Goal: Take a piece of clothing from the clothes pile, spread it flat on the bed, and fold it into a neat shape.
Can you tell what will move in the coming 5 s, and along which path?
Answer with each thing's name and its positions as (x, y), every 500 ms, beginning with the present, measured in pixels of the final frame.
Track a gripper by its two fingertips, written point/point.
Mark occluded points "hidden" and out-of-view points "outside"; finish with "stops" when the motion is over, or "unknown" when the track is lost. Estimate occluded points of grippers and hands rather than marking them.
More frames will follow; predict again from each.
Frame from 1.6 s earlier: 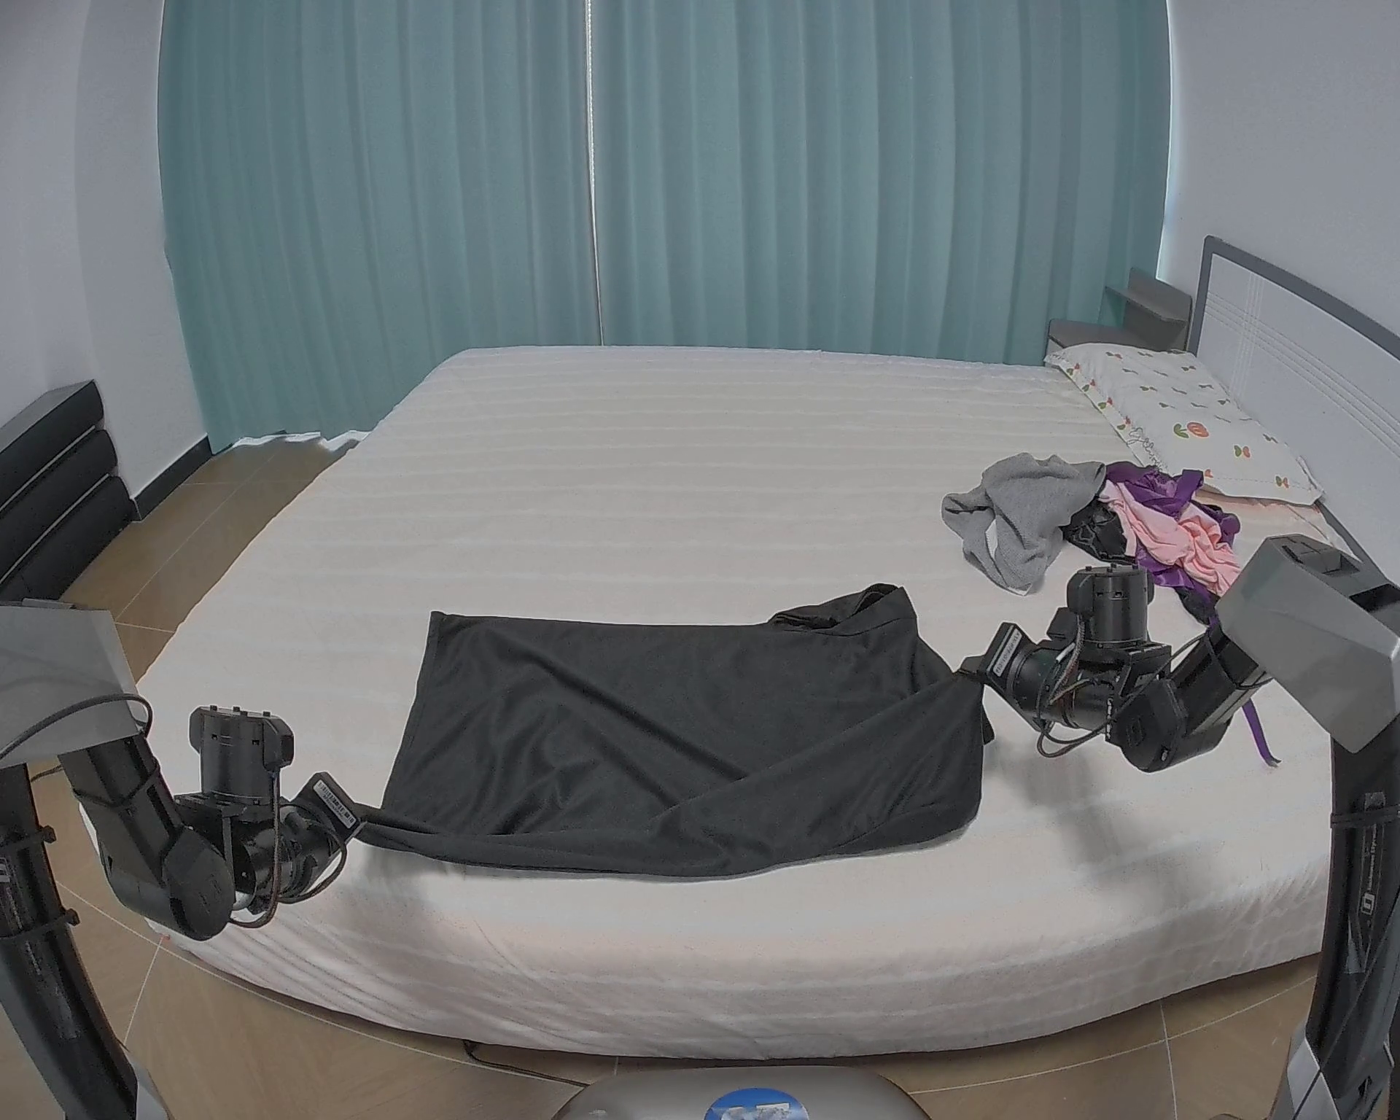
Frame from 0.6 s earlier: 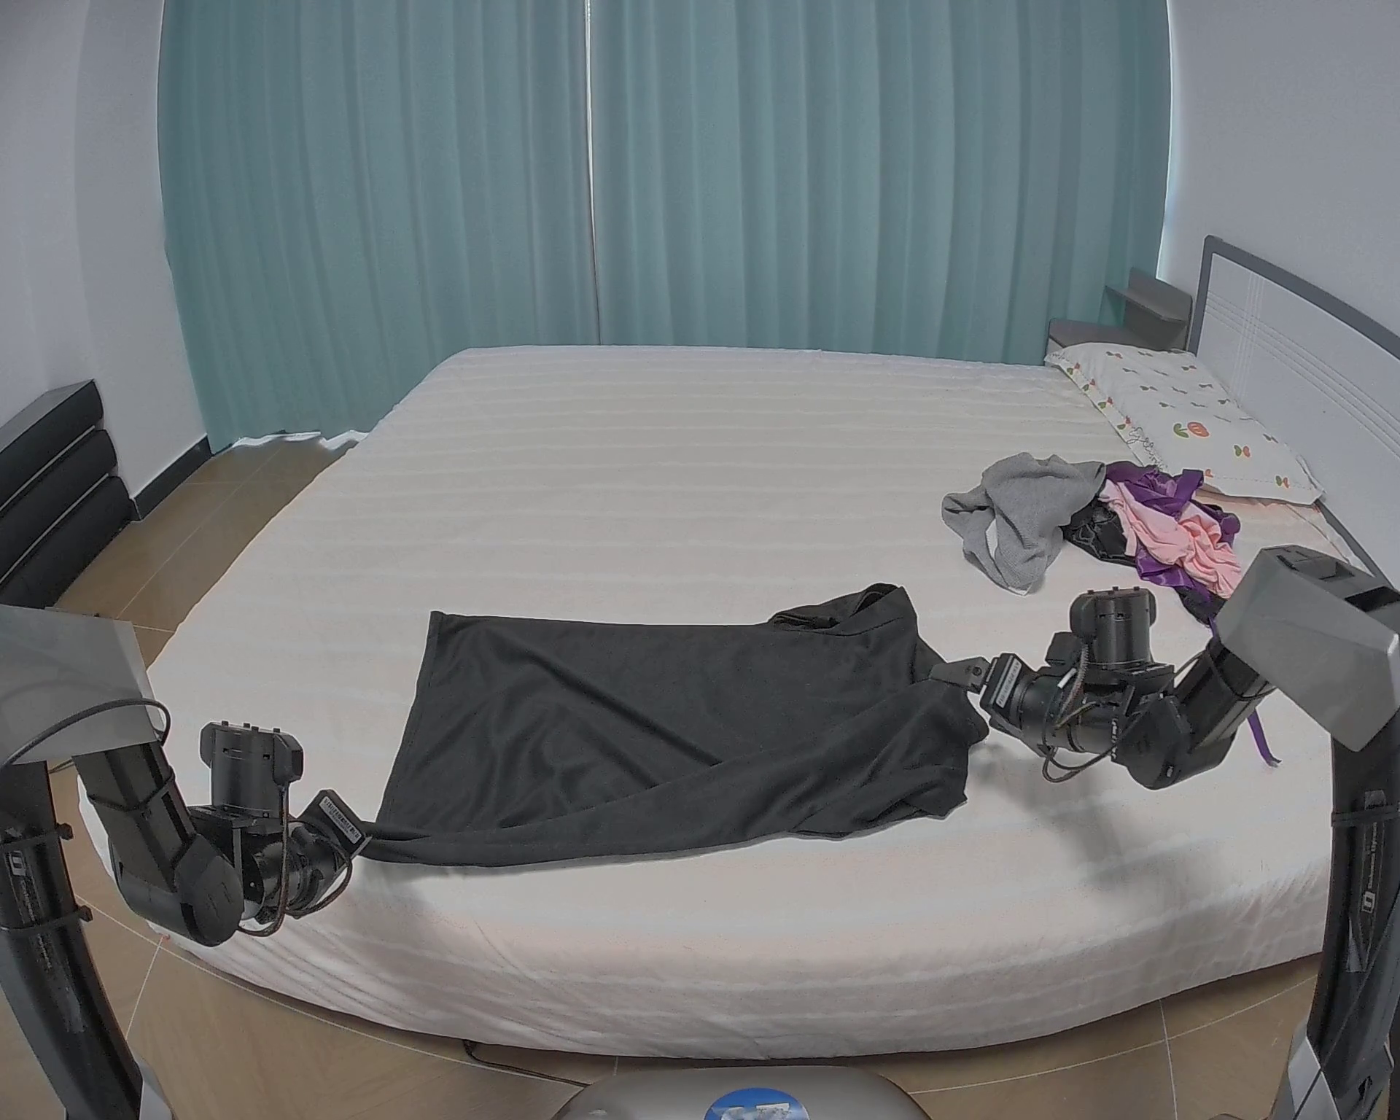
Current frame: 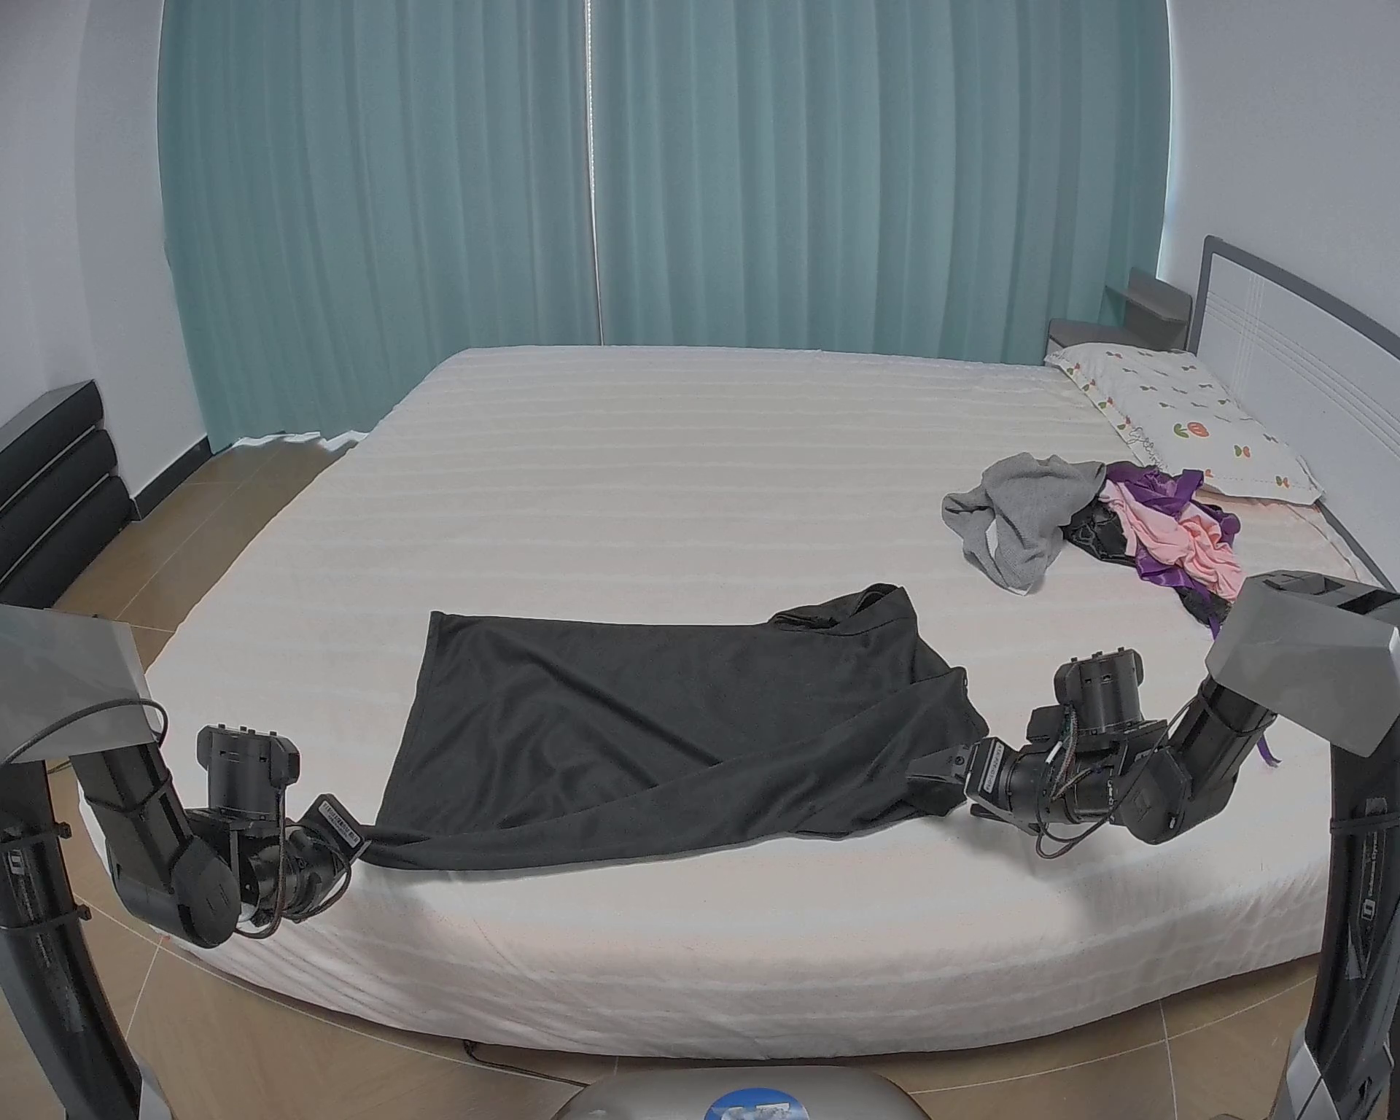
black T-shirt: (691, 731) (695, 733) (699, 739) (705, 760) (711, 781) (713, 790) stops
robot's left gripper: (352, 851)/(356, 847) (351, 851)/(355, 847) (338, 832)/(342, 828) (328, 824)/(332, 819) (330, 833)/(334, 829) (332, 838)/(336, 833) (334, 858)/(338, 854) (339, 906)/(344, 903) (328, 928)/(373, 899) (308, 893)/(370, 836) (298, 878)/(354, 816)
robot's right gripper: (913, 773)/(975, 811) (937, 796)/(940, 798) (985, 807)/(988, 809) (1045, 876)/(1048, 879) (1000, 884)/(1068, 916) (975, 829)/(1041, 864) (1003, 854)/(1020, 862) (1042, 865)/(1046, 867) (1017, 851)/(1068, 878) (1014, 815)/(1074, 861) (1001, 801)/(1093, 828)

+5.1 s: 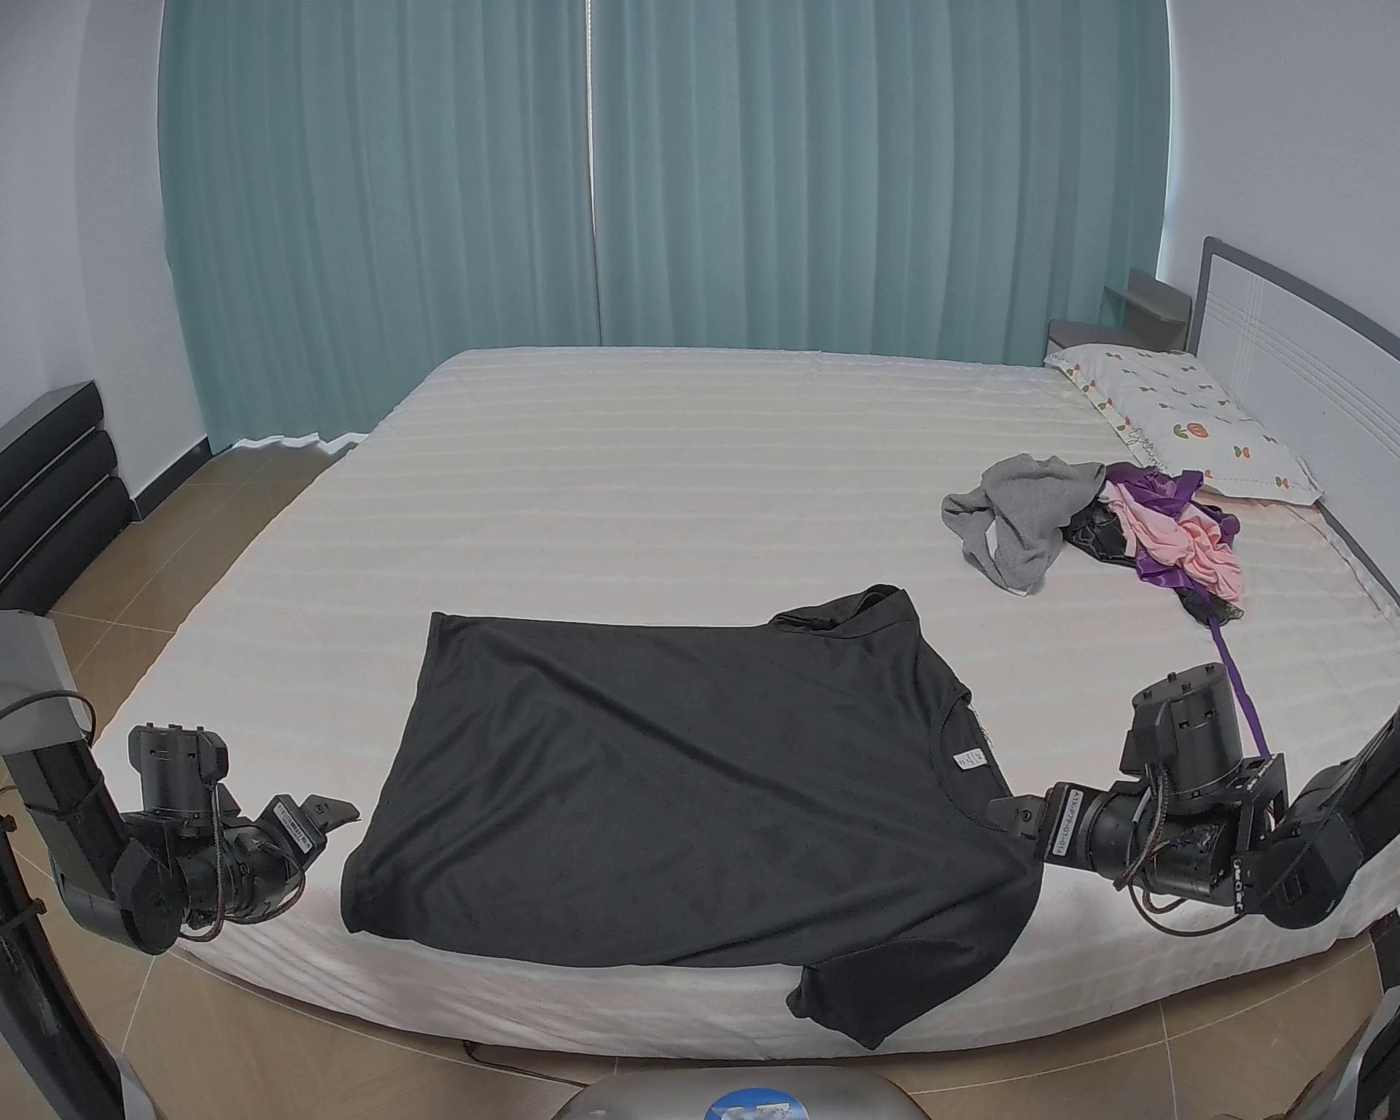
black T-shirt: (707, 798) (725, 800) (743, 802) (750, 820) (750, 849) (750, 866) stops
robot's left gripper: (299, 879)/(354, 815) (304, 878)/(358, 813) (303, 871)/(357, 805) (310, 873)/(363, 807) (311, 873)/(364, 807) (328, 859)/(380, 791) (351, 874)/(401, 802) (358, 885)/(407, 812) (360, 892)/(409, 820) (360, 893)/(410, 821) (366, 869)/(414, 797)
robot's right gripper: (999, 811)/(1093, 833) (1001, 824)/(1091, 846) (995, 823)/(1082, 849) (994, 826)/(1080, 852) (993, 826)/(1078, 853) (985, 780)/(1063, 819) (937, 680)/(1008, 724) (937, 657)/(1003, 693) (951, 666)/(1011, 706) (959, 696)/(1016, 738) (999, 718)/(1003, 721)

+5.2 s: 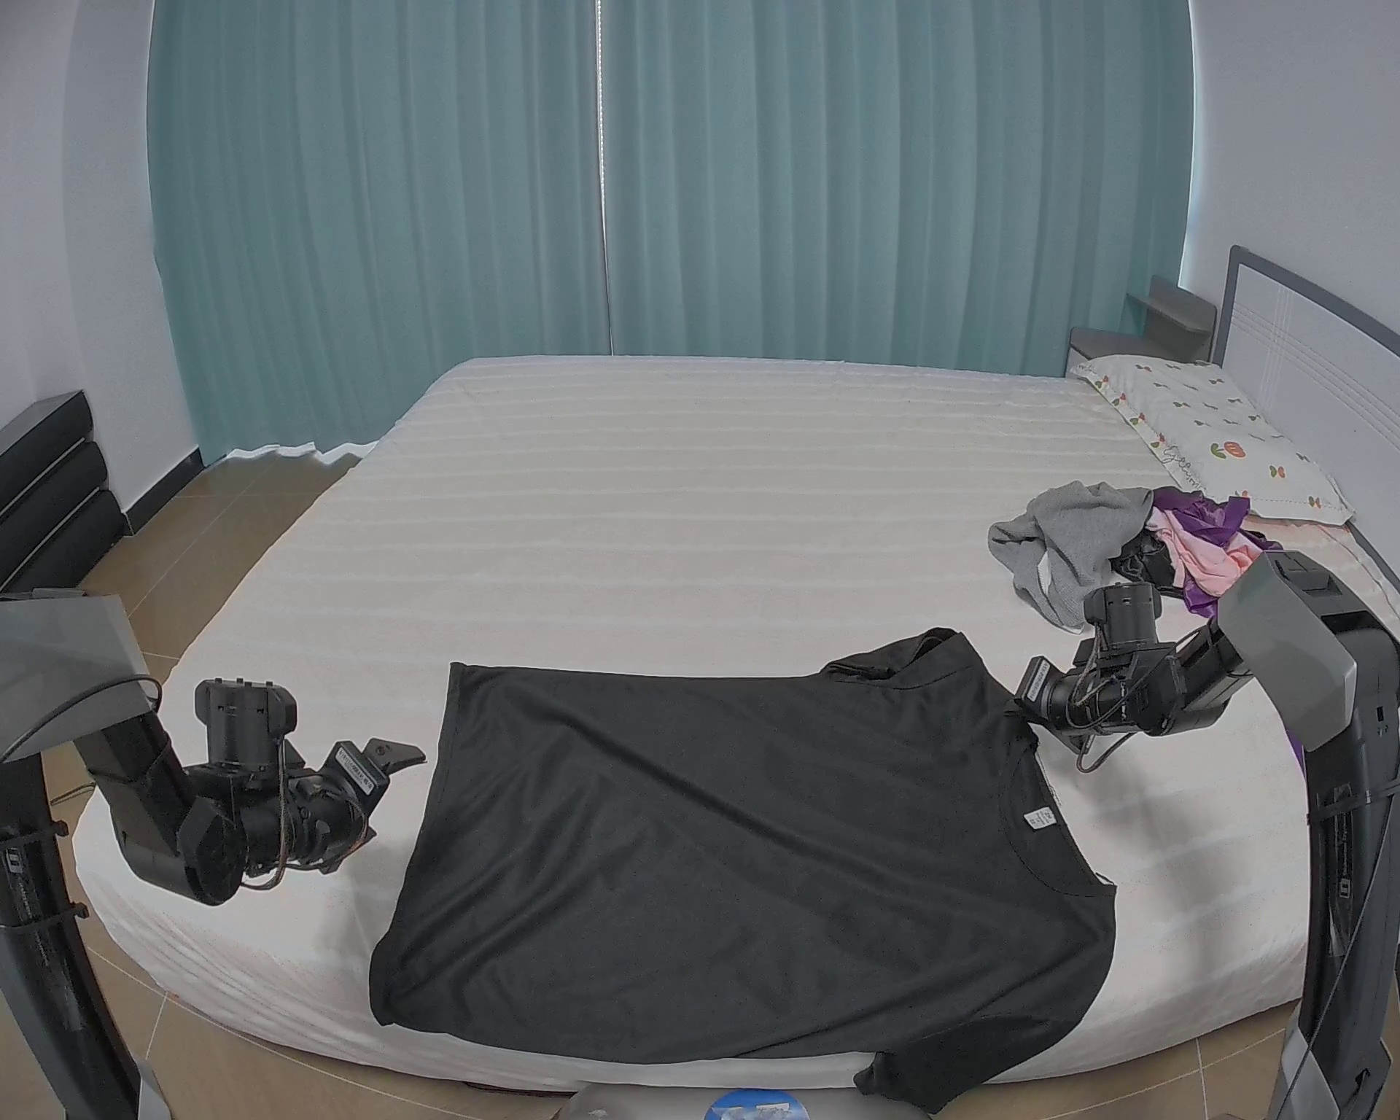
black T-shirt: (750, 866) (750, 866) (750, 866) (750, 866) (750, 866) (750, 866) (752, 862) (763, 809) (765, 817) (767, 825) (768, 830)
robot's left gripper: (372, 832)/(420, 760) (402, 712)/(448, 639) (448, 683)/(496, 617) (447, 691)/(494, 631) (471, 671)/(474, 668) (470, 677)/(473, 674) (470, 670)/(473, 667) (450, 608)/(453, 604) (455, 604)/(458, 601) (441, 667)/(488, 612) (415, 691)/(466, 629)
robot's right gripper: (1011, 714)/(1014, 716) (1026, 719)/(1031, 723) (1007, 696)/(1061, 743) (1001, 675)/(1056, 722) (969, 650)/(1026, 691) (947, 657)/(1001, 692) (989, 637)/(993, 639) (1027, 552)/(1030, 555) (1021, 563)/(1024, 566) (986, 607)/(1036, 644) (1011, 640)/(1064, 683)

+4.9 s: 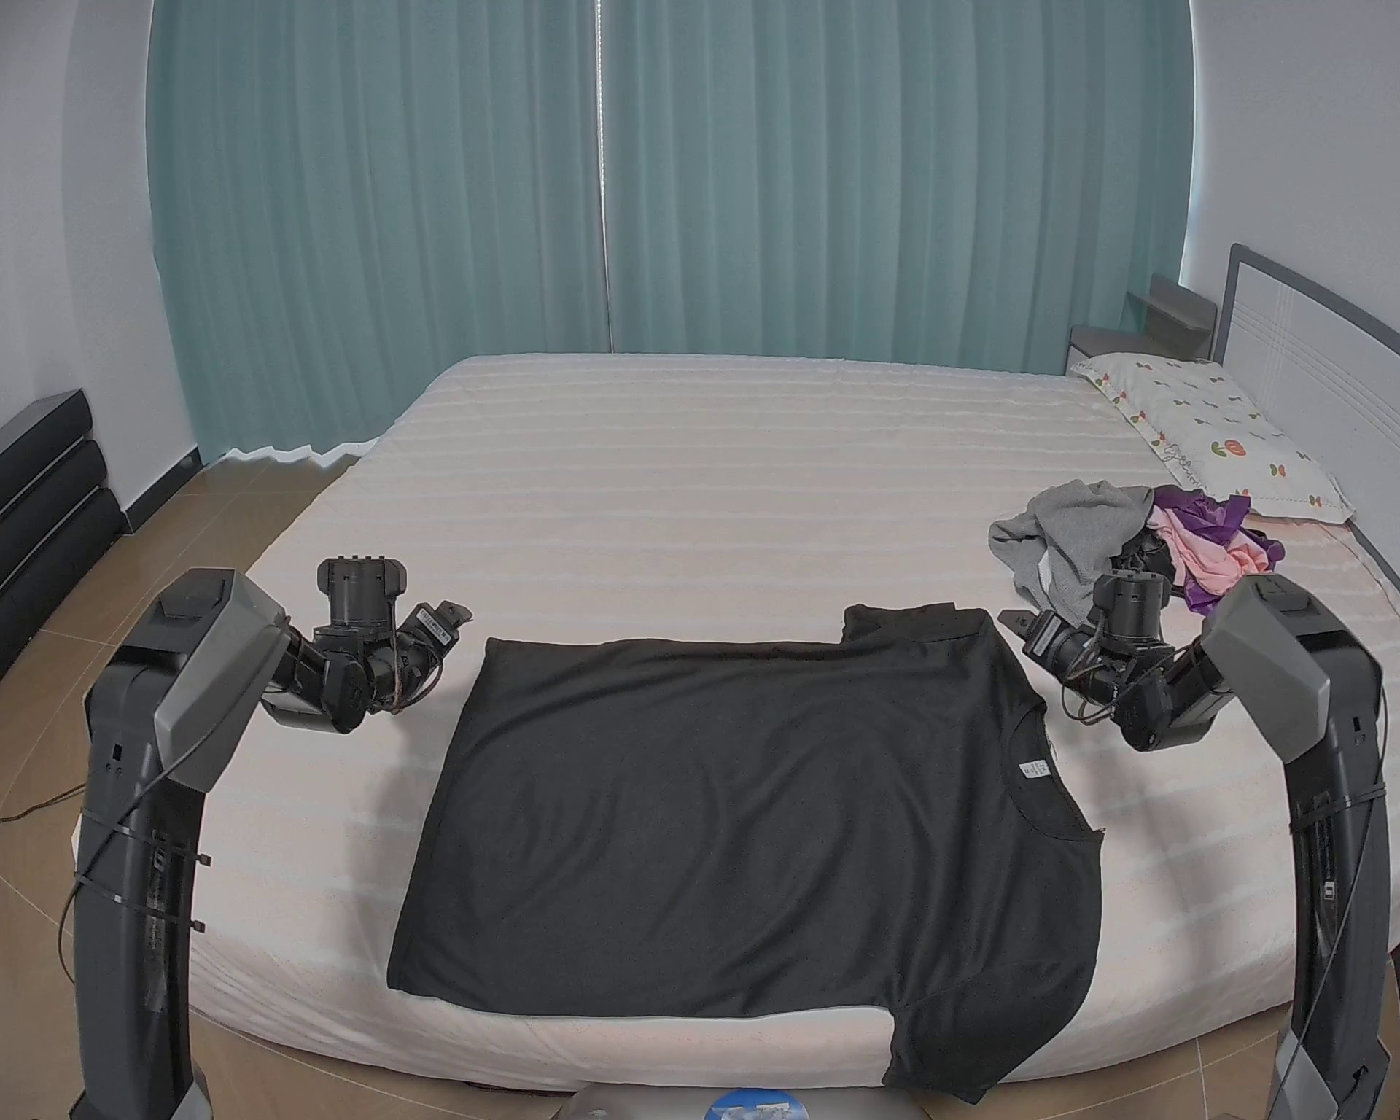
black T-shirt: (768, 831) (767, 823) (766, 814) (757, 793) (745, 779) (726, 787) stops
robot's left gripper: (419, 681)/(470, 620) (390, 770)/(446, 701) (372, 882)/(429, 811) (387, 906)/(444, 835) (406, 919)/(465, 849) (356, 923)/(425, 870) (349, 939)/(423, 892) (354, 919)/(430, 881) (388, 906)/(394, 903) (369, 898)/(372, 895) (366, 896)/(370, 893)
robot's right gripper: (1005, 623)/(1058, 665) (1044, 729)/(1097, 775) (1058, 815)/(1110, 858) (1057, 828)/(1110, 871) (1032, 845)/(1087, 885) (1028, 852)/(1084, 891) (1025, 857)/(1082, 896) (1023, 856)/(1080, 894) (1019, 857)/(1076, 895) (996, 867)/(1056, 901) (987, 854)/(1047, 886)

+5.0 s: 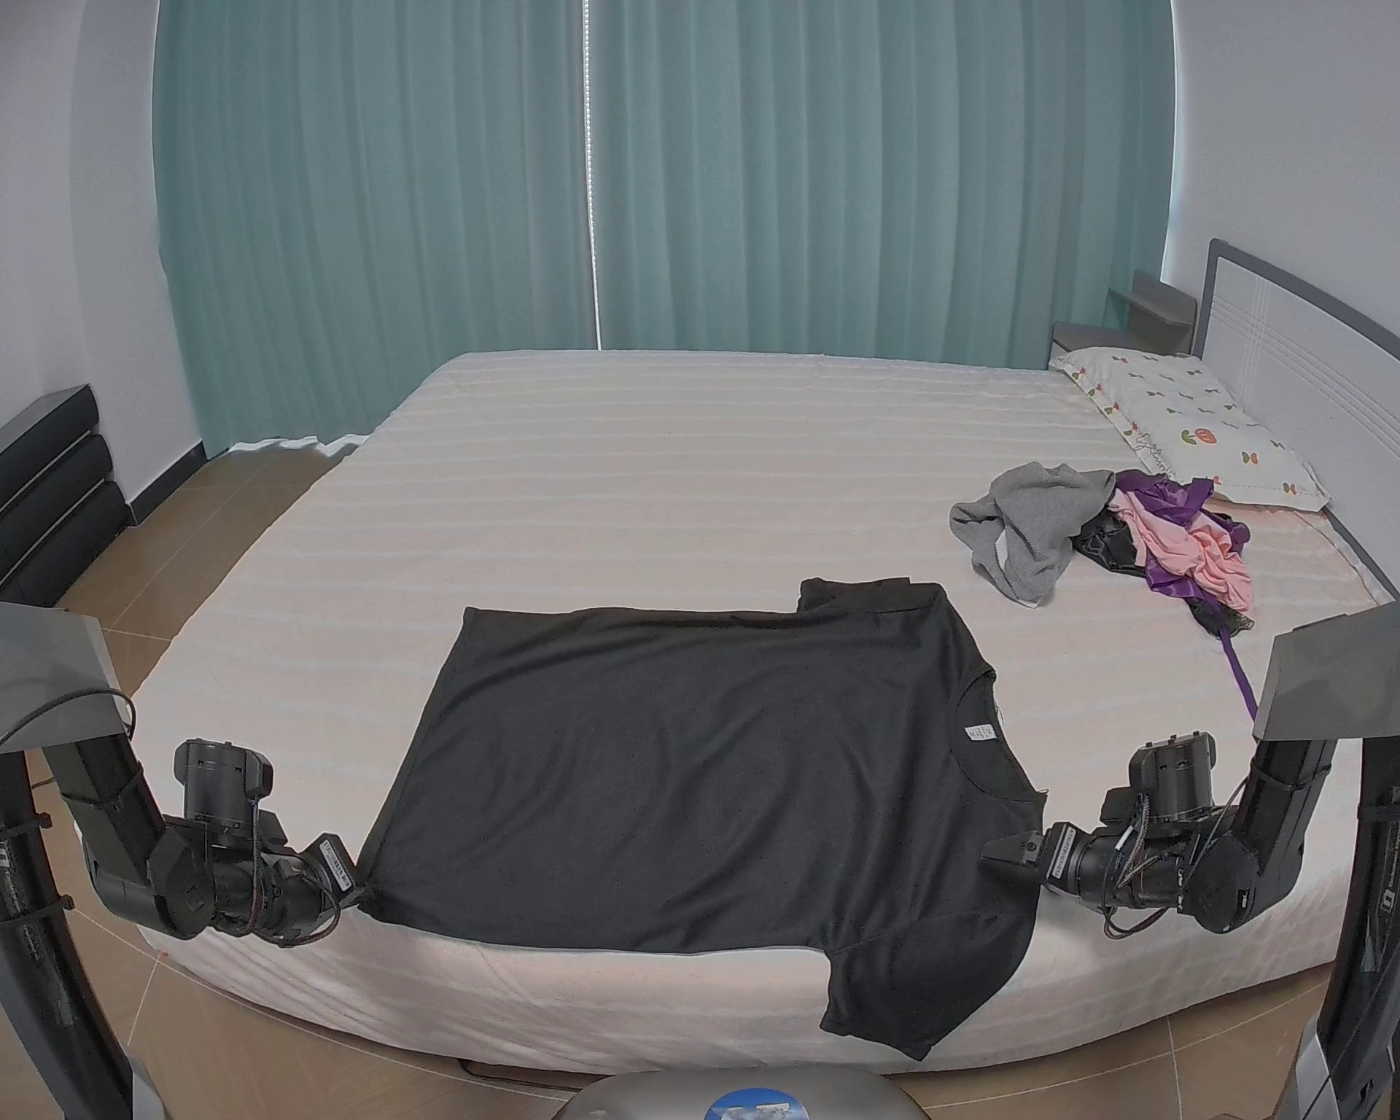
black T-shirt: (724, 787) (724, 783) (724, 777) (724, 775) (724, 773) (724, 772) (724, 772) (726, 772) (728, 779) (733, 790) (736, 815)
robot's left gripper: (366, 896)/(370, 893) (366, 898)/(369, 895) (366, 898)/(370, 895) (366, 898)/(370, 895) (366, 899)/(370, 896) (366, 899)/(370, 896) (367, 899)/(370, 897) (366, 901)/(370, 898) (362, 902)/(365, 900) (355, 916)/(359, 914) (346, 958)/(351, 958)
robot's right gripper: (987, 854)/(1047, 886) (1010, 831)/(1014, 833) (1004, 766)/(1008, 768) (981, 738)/(1036, 775) (1007, 820)/(1060, 846) (987, 896)/(1038, 897) (962, 909)/(1013, 909) (1000, 920)/(1004, 920) (1040, 930)/(1043, 930) (1050, 982)/(1053, 982) (1065, 1015)/(1068, 1014)

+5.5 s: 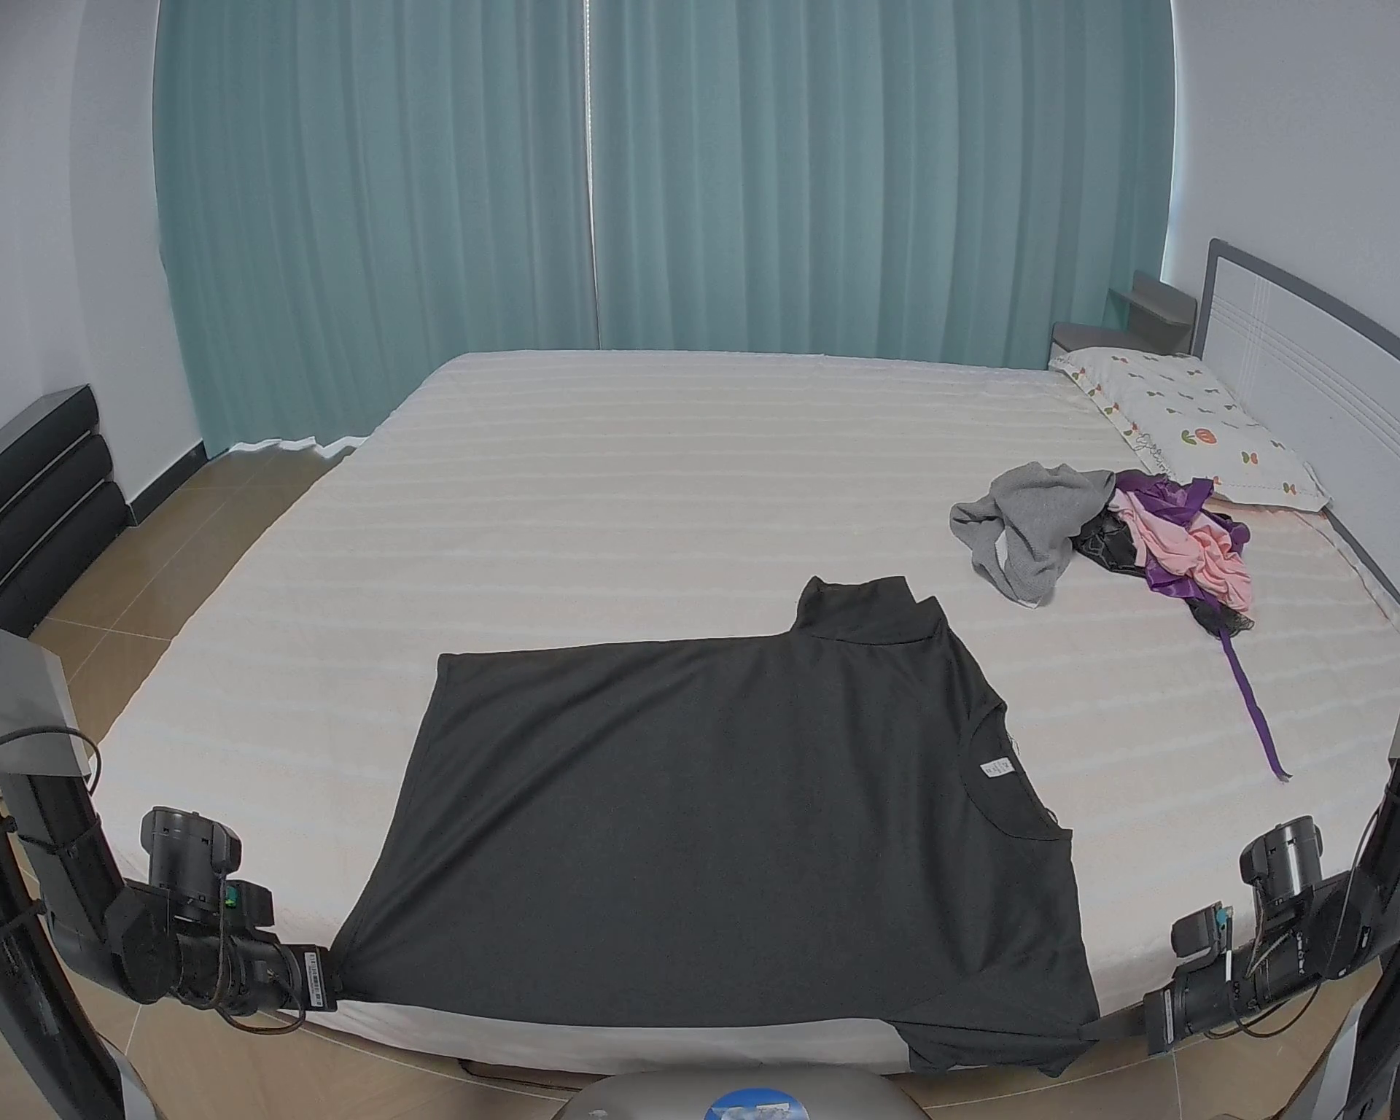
black T-shirt: (739, 840) (739, 853) (737, 820) (732, 802) (726, 783) stops
robot's left gripper: (332, 984)/(337, 984) (320, 996)/(325, 997) (314, 919)/(318, 918) (325, 841)/(330, 839) (338, 807)/(342, 805) (323, 821)/(327, 819) (346, 790)/(350, 787) (377, 781)/(381, 778) (376, 805)/(414, 769) (373, 827)/(430, 760) (375, 832)/(426, 757)
robot's right gripper: (1083, 1034)/(1086, 1032) (1099, 1033)/(1102, 1031) (1104, 967)/(1107, 965) (1089, 852)/(1092, 852) (1080, 800)/(1084, 800) (1096, 838)/(1100, 838) (1073, 802)/(1077, 803) (1029, 790)/(1033, 791) (976, 788)/(1025, 804) (969, 790)/(1033, 825) (932, 831)/(994, 882)

